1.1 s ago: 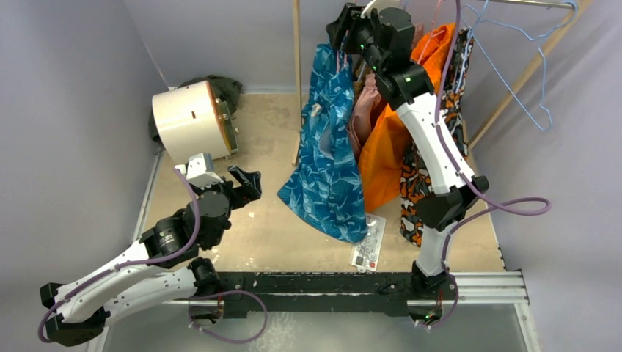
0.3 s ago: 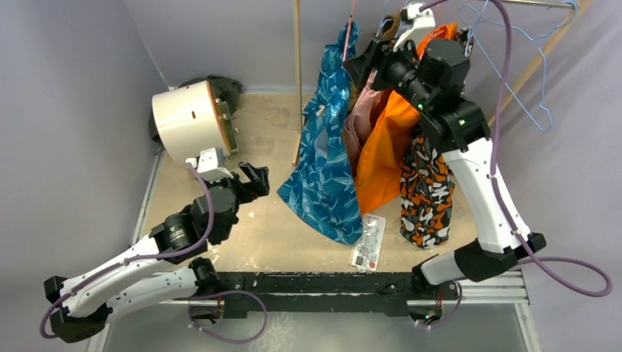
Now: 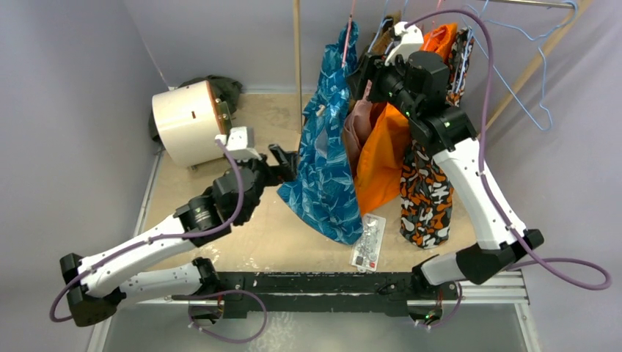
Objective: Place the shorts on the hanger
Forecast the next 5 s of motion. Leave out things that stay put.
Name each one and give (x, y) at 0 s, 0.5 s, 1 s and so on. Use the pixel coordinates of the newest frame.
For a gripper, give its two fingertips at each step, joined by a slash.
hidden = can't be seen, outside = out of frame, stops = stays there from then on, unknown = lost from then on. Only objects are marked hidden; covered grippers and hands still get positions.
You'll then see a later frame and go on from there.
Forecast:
blue leaf-patterned shorts: (325, 152) (325, 152) (324, 145) (310, 129) (304, 121) (303, 120) (304, 121) (311, 128) (314, 135) stops
pink wire hanger: (348, 36) (348, 36) (343, 36) (338, 36) (334, 36) (332, 35) (329, 35) (335, 37) stops
tan shorts: (361, 99) (361, 99) (359, 101) (351, 111) (346, 120) (342, 127) (345, 128) (349, 120) (352, 115) stops
dusty pink shorts: (369, 105) (369, 105) (369, 105) (368, 113) (370, 116) (374, 116) (379, 118) (377, 112) stops
robot's left gripper: (267, 153)/(296, 152) (313, 140)/(342, 144) (304, 133)/(308, 133) (275, 119)/(276, 119) (265, 115)/(266, 115) (258, 113)/(258, 113) (281, 124)/(283, 124) (325, 150)/(340, 159) (273, 162)/(292, 176) (239, 175)/(261, 183) (228, 174)/(252, 177)
robot's right gripper: (348, 78)/(370, 76) (367, 80)/(392, 77) (358, 87)/(380, 84) (341, 91)/(361, 89) (338, 92)/(357, 91) (359, 98)/(361, 98) (371, 101)/(378, 101) (365, 95)/(387, 92) (337, 72)/(358, 67) (323, 75)/(347, 71) (334, 81)/(359, 76)

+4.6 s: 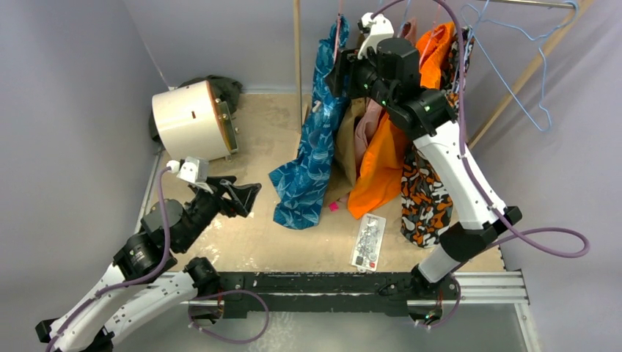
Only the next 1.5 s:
robot's left gripper: (236, 176)/(259, 183) (222, 174)/(247, 174) (216, 183)/(239, 170) (227, 183)/(256, 173)
robot's right gripper: (328, 78)/(350, 74) (341, 83)/(368, 77) (391, 139)/(418, 133) (383, 150)/(411, 154)

